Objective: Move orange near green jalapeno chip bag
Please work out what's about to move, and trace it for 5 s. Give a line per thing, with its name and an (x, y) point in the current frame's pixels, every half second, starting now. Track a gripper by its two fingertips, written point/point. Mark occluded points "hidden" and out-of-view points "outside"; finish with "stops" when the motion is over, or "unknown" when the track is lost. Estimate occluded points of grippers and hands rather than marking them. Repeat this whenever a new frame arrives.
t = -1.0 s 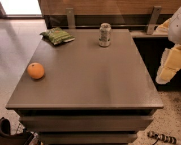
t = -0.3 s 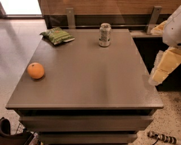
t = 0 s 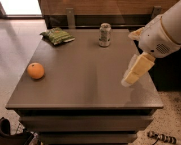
orange: (36, 71) (36, 71) (36, 71) (36, 71) (36, 71) (36, 71) (36, 71) (36, 71) (35, 71) (31, 74) (30, 74)
robot gripper: (124, 84)/(129, 36) (95, 79)/(104, 33) (80, 76)/(91, 31) (70, 76)/(83, 33) (57, 78)/(72, 38) (45, 82)/(60, 44) (34, 87)/(50, 50) (26, 89)/(41, 56) (23, 86)/(35, 61) (23, 80)/(29, 65) (22, 80)/(28, 66)

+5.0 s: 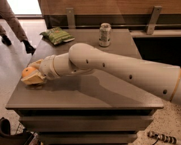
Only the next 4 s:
orange: (30, 74) (31, 73) (34, 66) (53, 43) (63, 28) (66, 33) (70, 41) stops
robot gripper: (22, 80)/(28, 66) (22, 78)/(29, 64) (26, 71)/(32, 58) (46, 45)/(52, 36) (56, 29)/(62, 23) (60, 34)/(65, 28) (62, 41)/(67, 36) (63, 42)/(68, 37) (63, 42)/(68, 37)

